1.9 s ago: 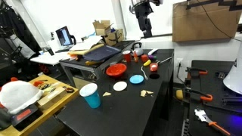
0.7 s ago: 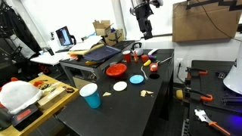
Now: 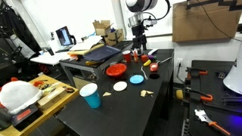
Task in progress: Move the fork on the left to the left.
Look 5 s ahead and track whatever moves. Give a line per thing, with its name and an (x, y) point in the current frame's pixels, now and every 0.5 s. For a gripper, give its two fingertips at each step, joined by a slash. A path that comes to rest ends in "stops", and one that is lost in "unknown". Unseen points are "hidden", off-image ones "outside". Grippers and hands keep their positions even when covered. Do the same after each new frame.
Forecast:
silver metal fork: (144, 73) (144, 73) (144, 73) (144, 73) (144, 73) (144, 73) (139, 74) (137, 70) (131, 70) (126, 72) (123, 79)
small blue plate: (137, 79) (137, 79) (137, 79) (137, 79) (137, 79) (136, 79) (127, 80) stops
gripper: (145, 50)/(140, 54) (143, 57)/(136, 61) (145, 64)/(136, 68) (148, 69)/(137, 73) (148, 71)/(137, 73) (144, 71)/(139, 72) (140, 71)/(140, 71) (137, 66)/(136, 67) (130, 65)/(130, 66) (122, 68)/(122, 69) (118, 74)/(118, 75)

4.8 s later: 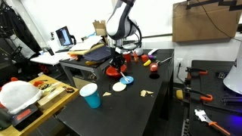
silver metal fork: (123, 75) (122, 85) (121, 96) (120, 106) (116, 116) (113, 122) (113, 125) stops
gripper: (119, 72)/(119, 72) (118, 79)/(118, 80) (117, 89)/(116, 90) (115, 99)/(114, 99) (113, 107)/(112, 108) (112, 120)/(111, 121) (114, 119)/(108, 123) (115, 104)/(102, 115) (117, 89)/(105, 99) (124, 79)/(114, 87) (131, 71)/(122, 78)

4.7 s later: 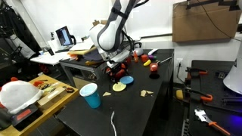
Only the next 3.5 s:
gripper: (126, 75)/(117, 83) (133, 69)/(125, 75) (138, 63)/(131, 69) (142, 59)/(136, 64) (144, 57)/(137, 62) (142, 55)/(135, 59) (138, 48)/(131, 52) (135, 42)/(129, 45)

